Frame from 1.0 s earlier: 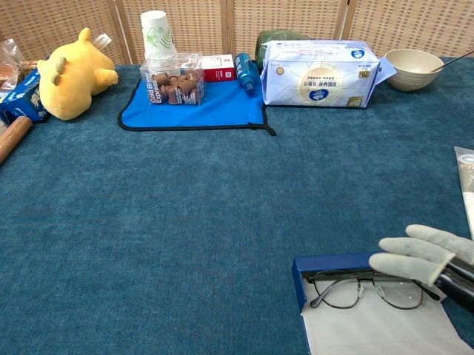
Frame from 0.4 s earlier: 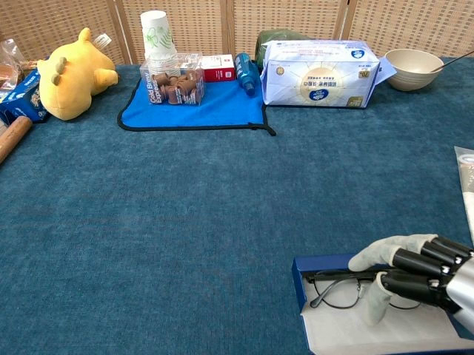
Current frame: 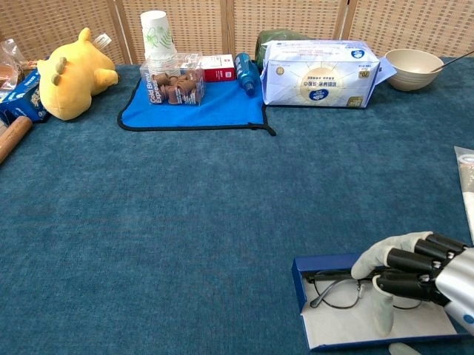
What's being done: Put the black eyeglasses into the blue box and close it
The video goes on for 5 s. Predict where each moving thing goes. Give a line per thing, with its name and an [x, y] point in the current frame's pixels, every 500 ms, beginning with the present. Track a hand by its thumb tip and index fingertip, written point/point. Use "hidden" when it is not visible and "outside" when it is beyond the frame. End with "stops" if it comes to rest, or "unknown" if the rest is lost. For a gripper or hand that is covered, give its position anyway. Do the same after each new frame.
blue glasses box: [378, 302] [376, 297] [367, 281] [354, 260] [345, 254] [345, 253] [344, 253] [344, 253] [344, 253] [344, 253] [337, 250]
black eyeglasses: [372, 289] [370, 286] [363, 281] [351, 266] hidden hidden hidden hidden hidden hidden hidden
five-fingered robot hand: [391, 347]/[384, 332] [392, 344]/[395, 331] [378, 322]/[381, 311] [356, 281]/[353, 267] [344, 254]/[330, 233] [337, 239]/[314, 212] [336, 230]/[309, 199] [340, 240]/[298, 188] [351, 269]/[295, 189] [356, 281]/[297, 199] [346, 274]/[301, 219]

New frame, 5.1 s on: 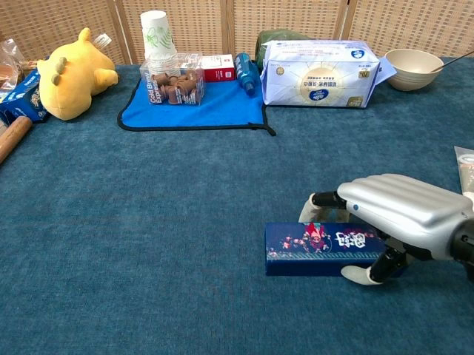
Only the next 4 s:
blue glasses box: [335, 249] [332, 193] [328, 162] [323, 168] stops
five-fingered robot hand: [343, 271]/[301, 224] [337, 213]/[303, 166] [332, 180]/[302, 139] [333, 175]/[298, 125] [343, 162]/[307, 94] [445, 139]/[412, 81] outside outside outside

